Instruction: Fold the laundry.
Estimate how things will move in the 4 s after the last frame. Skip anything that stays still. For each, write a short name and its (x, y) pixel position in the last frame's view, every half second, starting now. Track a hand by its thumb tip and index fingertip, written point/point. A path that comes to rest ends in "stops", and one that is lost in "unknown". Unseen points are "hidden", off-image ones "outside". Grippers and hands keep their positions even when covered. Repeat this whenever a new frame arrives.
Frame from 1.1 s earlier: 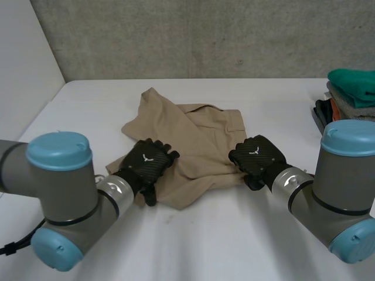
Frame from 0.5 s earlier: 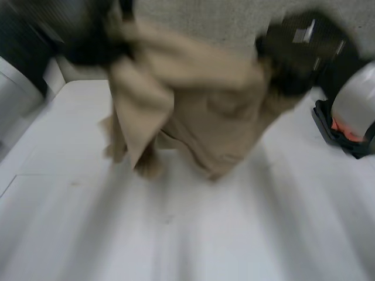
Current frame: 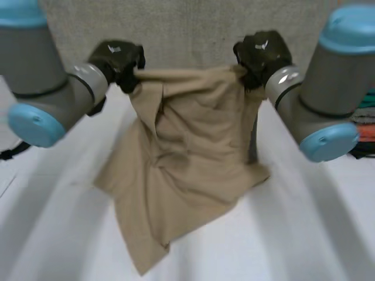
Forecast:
tan shorts: (182, 150) (180, 166) (179, 164) (181, 161) (188, 160) (196, 160) (193, 167) (187, 176) (184, 181)
left robot hand: (135, 86)/(141, 66) (127, 151)/(141, 104) (130, 224)/(150, 180) (137, 207)/(151, 170) (131, 167)/(142, 137) (124, 126)/(134, 104) (121, 154)/(131, 134) (119, 199)/(131, 180) (117, 227)/(131, 208)
right robot hand: (246, 85)/(239, 63) (265, 150)/(251, 113) (266, 200)/(243, 176) (258, 172)/(234, 141) (267, 147)/(249, 123) (276, 123)/(264, 104) (279, 150)/(266, 135) (280, 189)/(265, 178) (281, 212)/(264, 204)

